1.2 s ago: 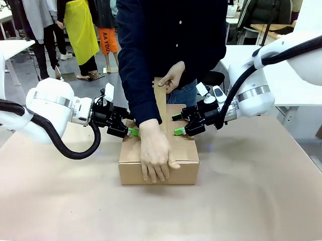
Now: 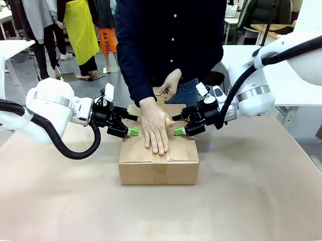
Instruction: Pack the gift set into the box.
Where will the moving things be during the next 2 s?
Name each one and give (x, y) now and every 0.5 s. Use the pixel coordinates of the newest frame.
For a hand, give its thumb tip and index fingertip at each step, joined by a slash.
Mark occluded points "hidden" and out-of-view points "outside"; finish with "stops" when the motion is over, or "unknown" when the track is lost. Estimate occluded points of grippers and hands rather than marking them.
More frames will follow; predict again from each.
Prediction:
brown packing tape strip: (159, 135) (159, 137) (159, 139) (159, 141) (159, 142)
hand on the left: (175, 123)/(166, 152) (170, 104)/(165, 127) (164, 97)/(164, 109) (161, 97)/(160, 104) outside
hand on the right: (156, 94)/(159, 94) (159, 95)/(161, 99) (160, 97)/(163, 103) (169, 102)/(173, 108) (175, 106)/(178, 114)

